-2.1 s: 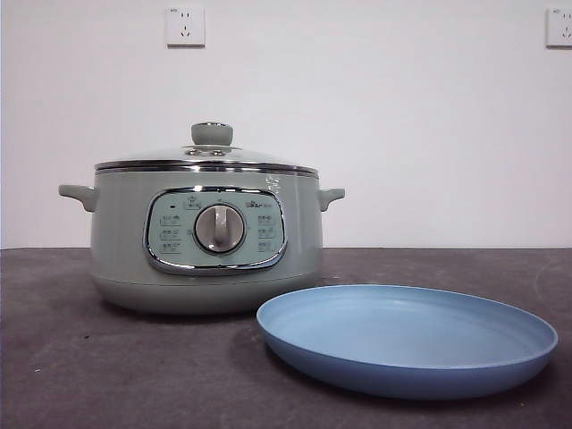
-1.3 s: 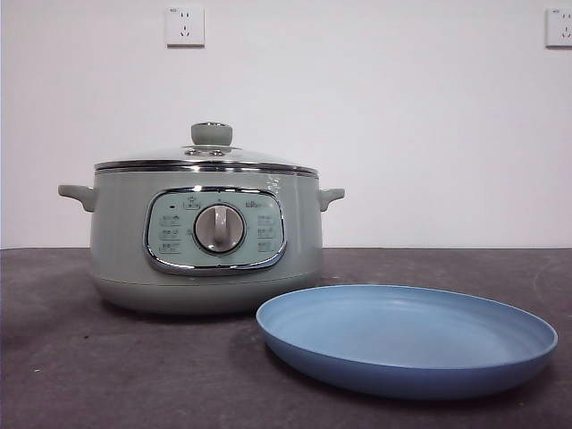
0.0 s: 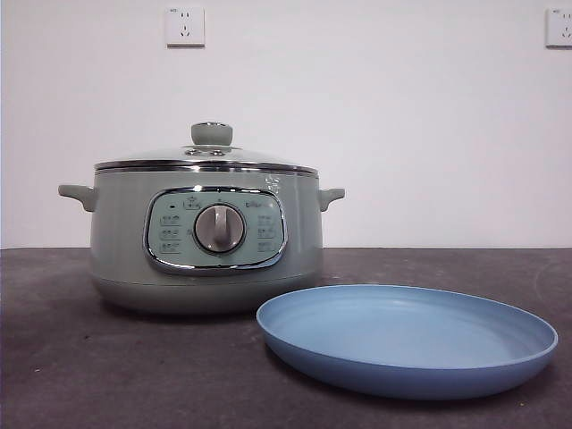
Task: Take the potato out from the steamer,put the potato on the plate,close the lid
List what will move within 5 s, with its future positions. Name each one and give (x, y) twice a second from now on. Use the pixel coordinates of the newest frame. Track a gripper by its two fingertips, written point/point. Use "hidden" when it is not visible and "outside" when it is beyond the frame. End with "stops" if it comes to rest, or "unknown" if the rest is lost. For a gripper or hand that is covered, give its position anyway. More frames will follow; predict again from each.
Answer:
glass lid with knob: (207, 155) (207, 155) (207, 155) (207, 155) (207, 155) (207, 155) (207, 155) (191, 109) (136, 39) (80, 2) hidden
left gripper: outside outside outside (149, 56)/(202, 23) (185, 121)/(238, 106) (193, 142)/(243, 133) (197, 139)/(236, 136) (179, 85)/(214, 83) (162, 37)/(198, 32) outside outside
right gripper: outside outside outside outside outside outside outside outside (434, 0)/(478, 29) (288, 19)/(349, 75) (200, 94)/(270, 128)

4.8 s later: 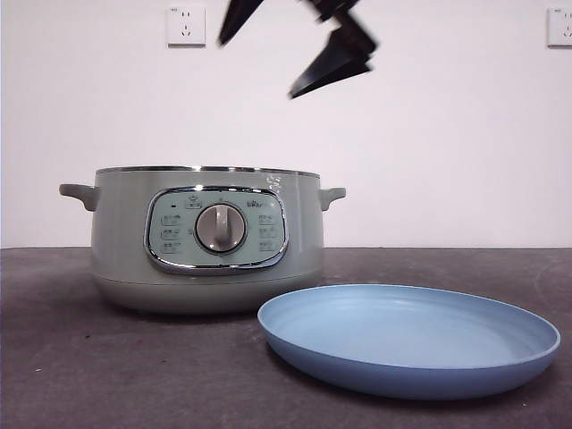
glass lid with knob: hidden hidden hidden hidden hidden hidden hidden hidden hidden (63, 4) (130, 37)
orange-brown potato: hidden hidden hidden hidden hidden (271, 58) (348, 73) (396, 233) (435, 305) (438, 312) (438, 311)
right gripper: (221, 44)/(290, 97) (174, 157)/(246, 167) (174, 215)/(247, 218) (177, 229)/(248, 231) (196, 200)/(249, 202) (241, 44)/(303, 52) (313, 58)/(384, 61) (358, 222)/(429, 217) (393, 290)/(465, 286) (381, 273)/(465, 279) (381, 180)/(469, 202)

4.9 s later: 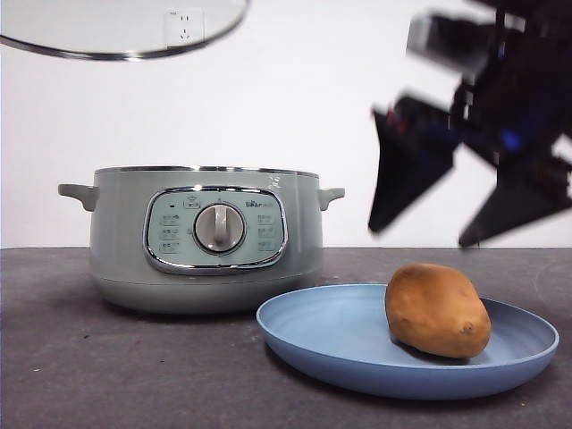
glass lid with knob: (112, 16) (177, 88) (207, 144) (208, 153) stops
left gripper: outside (170, 57)/(208, 56) (197, 128)/(232, 126) (198, 137)/(233, 136) (196, 144)/(237, 140) outside outside outside outside outside outside
right gripper: (374, 232)/(462, 245) (401, 50)/(486, 93) outside outside outside outside (492, 0)/(526, 7) outside outside outside outside

